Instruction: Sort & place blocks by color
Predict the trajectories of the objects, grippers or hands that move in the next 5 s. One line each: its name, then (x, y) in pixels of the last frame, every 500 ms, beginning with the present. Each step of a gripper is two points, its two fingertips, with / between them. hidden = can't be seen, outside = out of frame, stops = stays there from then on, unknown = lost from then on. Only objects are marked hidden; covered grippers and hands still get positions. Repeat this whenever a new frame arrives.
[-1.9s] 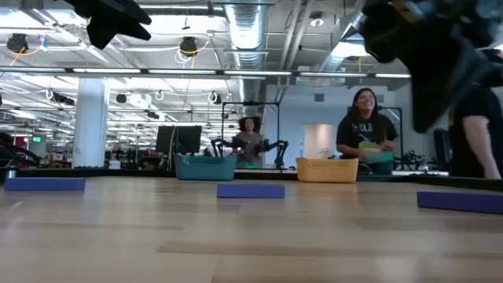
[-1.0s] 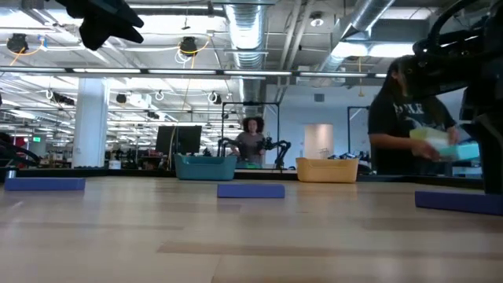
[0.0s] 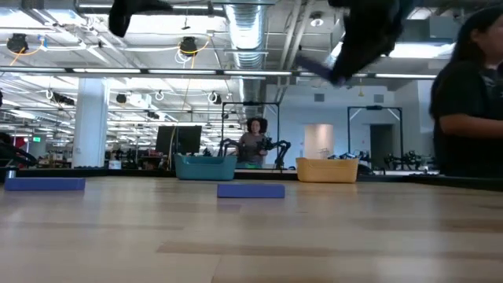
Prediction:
purple block: (320, 71) (292, 55) (263, 39) (256, 33) (255, 31) (256, 31) (232, 42) (183, 52) (153, 37) (174, 11) (113, 53)
robot's left gripper: (172, 8)/outside (206, 4)/outside (232, 43)/(243, 16) (242, 39)/(254, 14) (248, 31)/(254, 16) (251, 25)/(253, 19) (234, 36)/(235, 34) (173, 42)/(174, 40) (148, 29)/(149, 26) outside (96, 49)/(96, 46)
robot's right gripper: (332, 83)/(334, 85) (286, 38)/(288, 40) (271, 55)/(273, 53) (265, 49)/(267, 47) (264, 45)/(266, 43) (267, 41)/(269, 39) (269, 44)/(280, 43) (301, 47)/(314, 67) (314, 5)/(315, 39) outside (312, 51)/(324, 69)

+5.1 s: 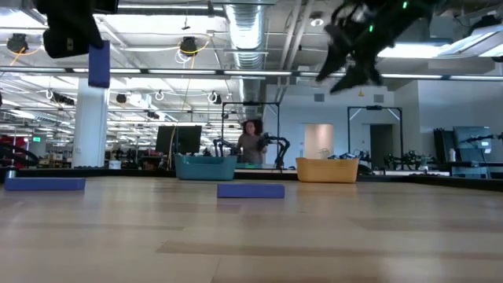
purple block: (251, 191) (251, 191) (251, 191) (250, 191) (248, 190) (227, 143) (205, 97) (192, 68) (187, 65) hidden hidden
robot's left gripper: (99, 52)/(99, 49) outside outside outside (120, 39)/(122, 24) (154, 64)/(159, 51) (201, 77)/(203, 64) (193, 87)/(193, 76) (184, 74)/(184, 69) outside outside
robot's right gripper: (314, 75)/(328, 87) (264, 116)/(283, 137) (218, 103)/(239, 125) (254, 154)/(258, 157) (259, 195)/(259, 194) (227, 138)/(228, 140) (211, 98)/(212, 100) (196, 67)/(197, 69) (194, 63)/(197, 69) (166, 77)/(179, 93) (61, 111)/(88, 120)

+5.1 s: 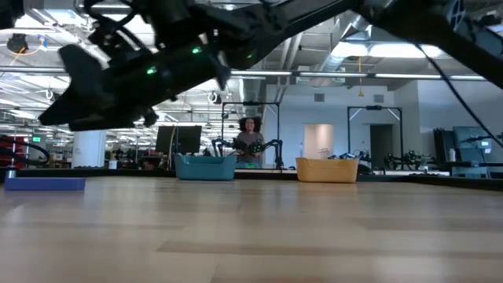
purple block: (45, 184) (45, 184) (81, 126) (117, 68) (146, 22) hidden hidden hidden hidden hidden hidden
robot's left gripper: outside outside outside (79, 41)/(78, 23) (111, 24)/(110, 8) outside outside outside outside outside (46, 30)/outside
robot's right gripper: (44, 115)/(73, 124) (50, 184)/(79, 183) (82, 193)/(94, 194) (160, 105)/(162, 108) (159, 17)/(162, 21) outside outside (183, 30)/(204, 46) (228, 55)/(239, 63) outside/(168, 16) outside/(181, 15)

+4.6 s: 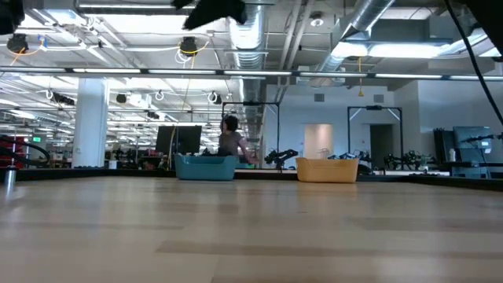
robot's left gripper: outside (69, 38)/(55, 14) (177, 32)/(177, 22) (158, 31)/(157, 30) (149, 37)/(149, 37) (140, 47)/(140, 47) (135, 68)/(135, 68) stops
robot's right gripper: outside/(182, 22) outside/(175, 18) outside outside (404, 2)/(404, 2) (410, 25)/(409, 25) (409, 48)/(409, 49) (403, 72)/(401, 73) (402, 76)/(400, 78) stops

